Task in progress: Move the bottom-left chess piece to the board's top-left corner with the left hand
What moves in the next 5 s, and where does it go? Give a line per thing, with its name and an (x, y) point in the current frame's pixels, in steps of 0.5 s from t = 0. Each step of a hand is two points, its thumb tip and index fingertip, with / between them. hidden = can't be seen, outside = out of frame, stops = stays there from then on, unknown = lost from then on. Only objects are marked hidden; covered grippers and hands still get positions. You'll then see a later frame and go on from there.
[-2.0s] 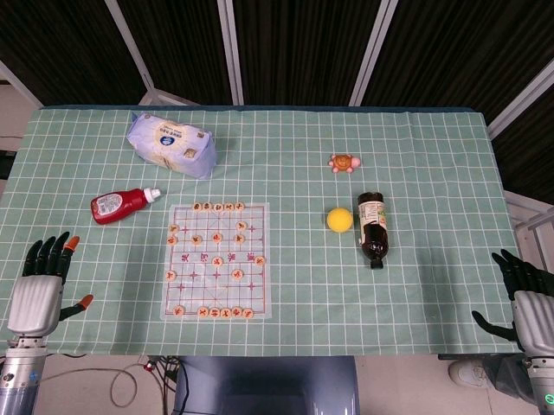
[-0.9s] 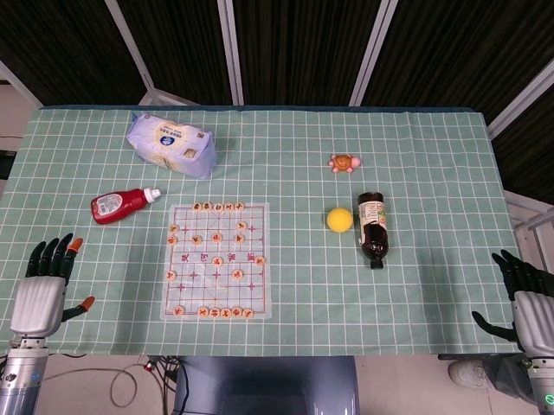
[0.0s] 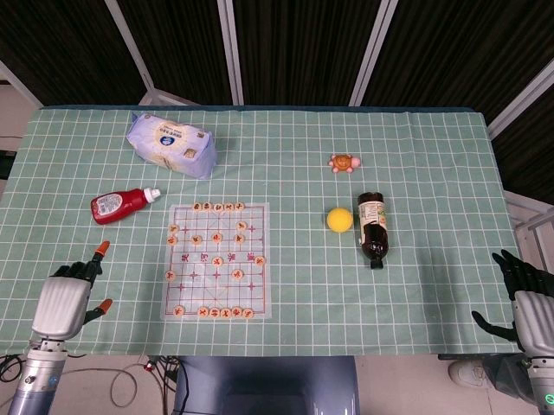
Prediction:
round wooden chess piece: (179, 310) (179, 310) (179, 310) (179, 310) (179, 310) (179, 310) (179, 310) (179, 310) (179, 311) (182, 301) (172, 280)
left robot hand: (111, 301)/(108, 242) (151, 312)/(159, 276) (170, 324)/(177, 293) (171, 324)/(177, 297) (177, 322)/(182, 298) (177, 321)/(183, 301) (177, 320)/(181, 302) (177, 318)/(180, 304) (177, 317)/(181, 304) (181, 308)/(184, 293) (170, 287)/(172, 272)

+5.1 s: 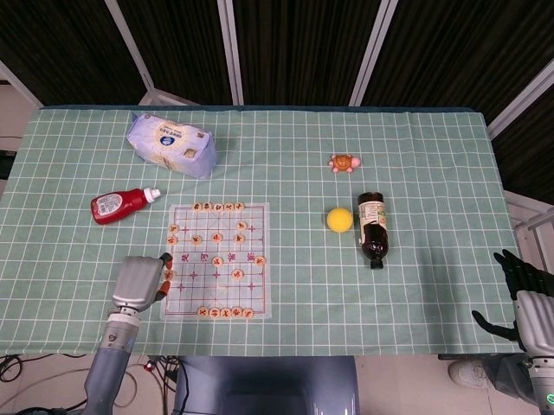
round wooden chess piece: (169, 275) (171, 251) (174, 235) (173, 225) (175, 222) (181, 219) (182, 218) (184, 219) (184, 220) (183, 220) hidden
left robot hand: (167, 283)/(169, 267) (170, 258)/(171, 243) (174, 242)/(175, 227) (173, 232)/(174, 218) (175, 228)/(176, 214) (181, 225)/(182, 212) (183, 224)/(183, 211) (185, 225)/(185, 212) (186, 225)/(186, 213) (188, 224)/(188, 209) (190, 217)/(190, 195)

